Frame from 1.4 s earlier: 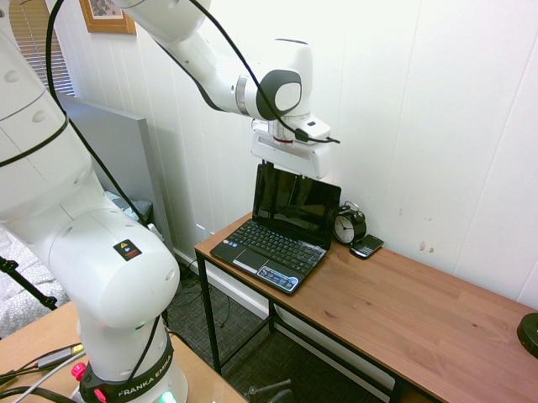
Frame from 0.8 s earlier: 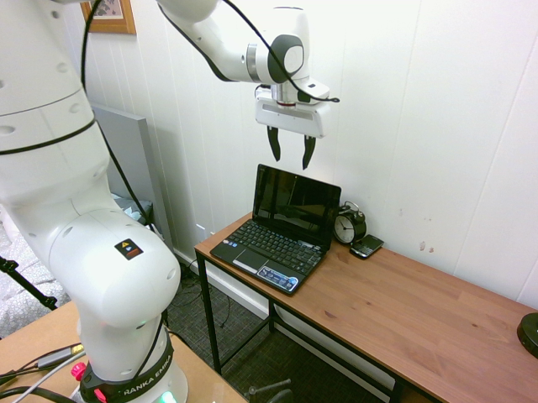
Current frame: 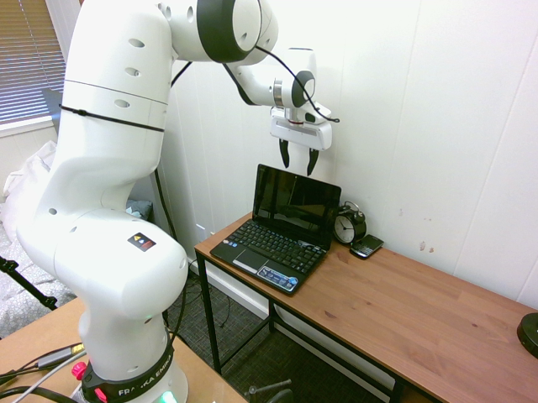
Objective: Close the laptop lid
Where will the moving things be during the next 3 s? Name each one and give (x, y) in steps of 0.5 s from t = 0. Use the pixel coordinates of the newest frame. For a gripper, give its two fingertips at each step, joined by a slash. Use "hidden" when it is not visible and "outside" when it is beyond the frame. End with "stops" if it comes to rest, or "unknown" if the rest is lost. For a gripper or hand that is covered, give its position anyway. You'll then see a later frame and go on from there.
black laptop: (282, 230) (282, 230) (282, 230) (281, 230) (278, 230) (274, 241) (270, 253)
gripper: (309, 171)/(289, 164) (306, 178)/(289, 172) (301, 178)/(293, 174) (293, 179)/(293, 179) (285, 190)/(285, 190) (269, 213)/(269, 213) (259, 234)/(259, 234)

